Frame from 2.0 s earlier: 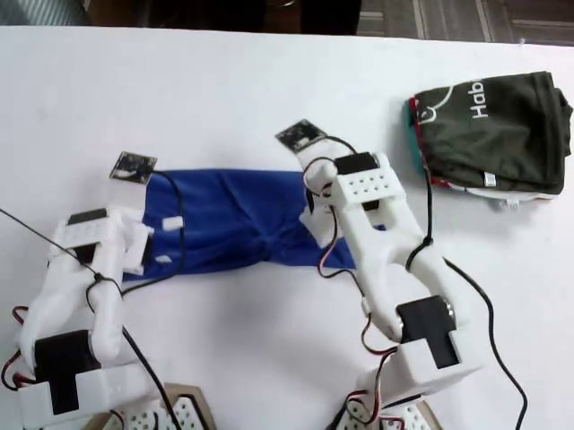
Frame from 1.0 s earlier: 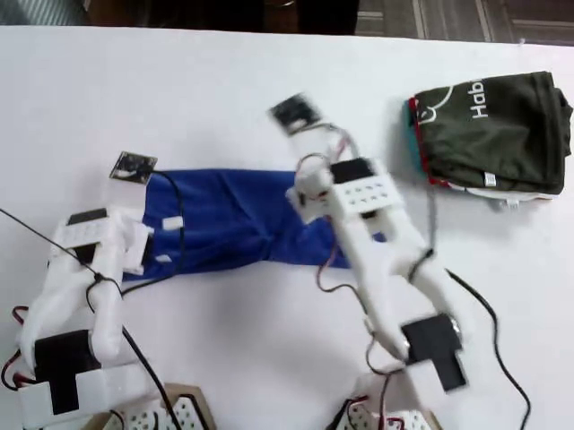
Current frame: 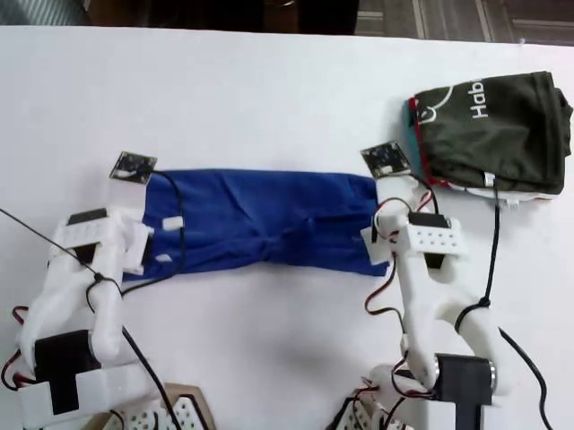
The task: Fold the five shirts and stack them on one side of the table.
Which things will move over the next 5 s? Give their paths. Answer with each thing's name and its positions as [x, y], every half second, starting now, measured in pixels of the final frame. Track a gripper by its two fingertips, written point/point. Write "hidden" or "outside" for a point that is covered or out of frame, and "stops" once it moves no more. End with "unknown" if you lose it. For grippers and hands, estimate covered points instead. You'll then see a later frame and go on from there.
blue shirt: [256, 222] [256, 222] [256, 222] [256, 222] [256, 222] [256, 222] [256, 222] [256, 222] [256, 222] [244, 225] [238, 226]
left gripper: [136, 245]/[126, 245] [136, 245]/[126, 245] [136, 245]/[126, 245] [135, 239]/[124, 239] [133, 233]/[121, 233] [131, 227]/[118, 228] [135, 223]/[115, 224] [150, 217]/[115, 224] [158, 233]/[118, 235] [129, 231]/[115, 233] [123, 230]/[113, 231]
right gripper: [376, 248]/[385, 246] [387, 260]/[396, 259] [383, 287]/[392, 286] stops

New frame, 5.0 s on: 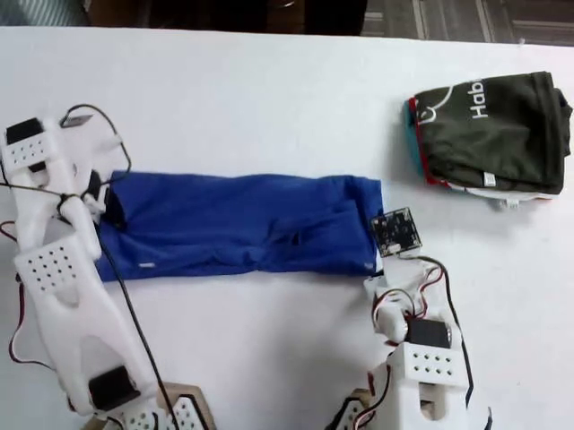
blue shirt: [238, 226] [209, 226] [200, 224] [222, 221] [261, 220] [249, 219] [215, 217] [202, 215] [201, 215] [201, 215] [216, 217]
left gripper: [123, 230]/[113, 231] [94, 230]/[84, 231] [102, 216]/[93, 217] [167, 182]/[158, 182] [281, 199]/[273, 194] [251, 188]/[243, 184] [152, 174]/[143, 175] [114, 174]/[105, 175] [111, 175]/[102, 176] [111, 175]/[102, 176] [161, 187]/[153, 186]
right gripper: [382, 287]/[391, 286] [382, 287]/[391, 286] [382, 287]/[391, 286] [382, 287]/[391, 286] [383, 287]/[392, 286] [381, 284]/[390, 283] [354, 267]/[362, 265] [255, 251]/[263, 245] [228, 242]/[236, 237] [218, 235]/[226, 230] [265, 244]/[274, 241]

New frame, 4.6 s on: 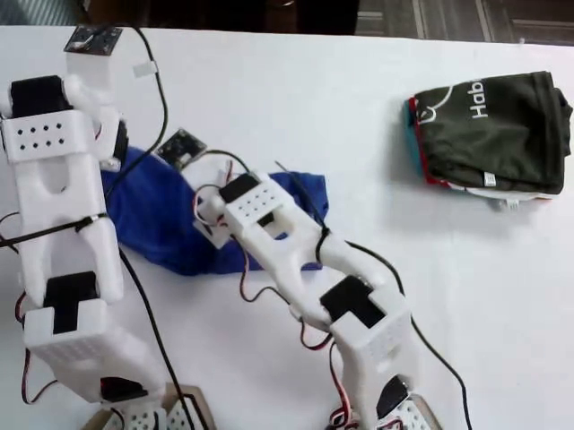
blue shirt: [201, 215] [220, 217] [240, 220] [259, 222] [259, 222] [259, 222] stops
left gripper: [111, 175]/[102, 176] [174, 190]/[165, 189] [237, 205]/[228, 202] [300, 220]/[291, 216] [289, 205]/[276, 199] [278, 203]/[263, 196] [264, 220]/[251, 214] [250, 237]/[240, 232] [269, 237]/[260, 232] [277, 235]/[268, 230] [283, 244]/[274, 238]
right gripper: [216, 234]/[224, 228] [278, 247]/[286, 244] [339, 260]/[348, 259] [401, 273]/[410, 274] stops

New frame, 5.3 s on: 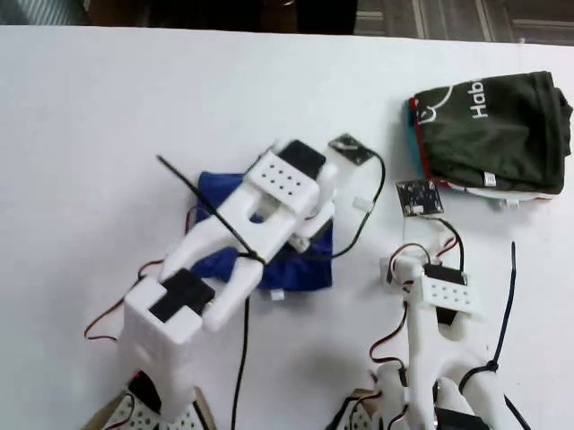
left gripper: [297, 252]/[289, 245] [267, 230]/[258, 225] [280, 242]/[271, 236] [279, 244]/[271, 238] [279, 246]/[270, 240] [283, 257]/[274, 251] [283, 258]/[275, 252] [288, 255]/[280, 248] [305, 270]/[298, 262] [289, 263]/[281, 256] [310, 288]/[303, 279]

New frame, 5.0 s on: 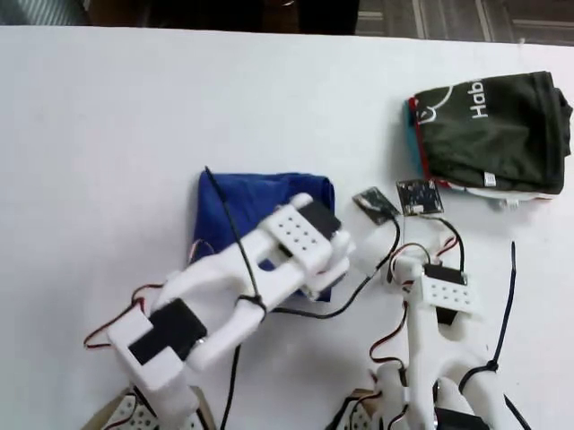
blue shirt: [264, 234] [264, 234] [264, 234] [266, 231] [272, 227] [272, 227] [272, 227] [272, 227] [272, 227] [277, 225] [288, 222]
left gripper: [310, 288]/[303, 279] [308, 288]/[300, 279] [291, 212]/[283, 207] [304, 198]/[295, 193] [299, 185]/[290, 180] [252, 154]/[243, 151] [112, 164]/[103, 165] [48, 183]/[39, 186] [45, 189]/[36, 192] stops
right gripper: [401, 273]/[410, 274] [404, 273]/[413, 274] [402, 273]/[411, 274] [420, 271]/[429, 272] [418, 266]/[427, 267] [411, 247]/[420, 248] [345, 219]/[358, 217] [313, 216]/[331, 211] [306, 222]/[331, 215] [307, 223]/[334, 216] [319, 217]/[341, 212]

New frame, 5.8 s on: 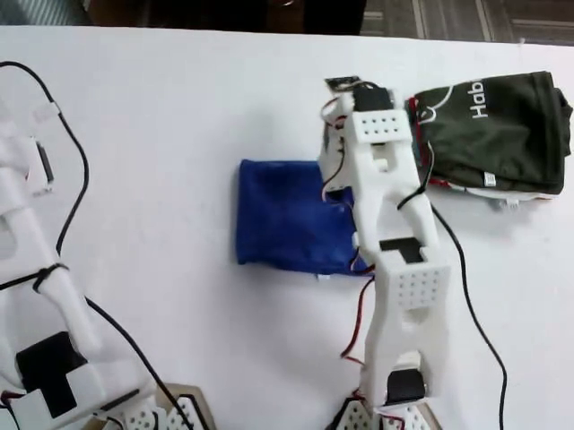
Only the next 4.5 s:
blue shirt: [308, 217] [308, 217] [309, 217] [319, 208] [371, 155] [425, 107] [475, 110] [499, 119] stops
left gripper: [41, 191]/[32, 194] [49, 199]/[40, 203] [49, 198]/[40, 202] [49, 198]/[40, 202] [46, 200]/[37, 203] stops
right gripper: [339, 207]/[352, 205] [325, 217]/[357, 212] [333, 221]/[355, 216] [344, 209]/[355, 207] [389, 164]/[399, 163] [440, 124]/[449, 126] [498, 127]/[507, 130] [531, 131]/[540, 134] [541, 131]/[549, 134] [546, 131]/[555, 134]

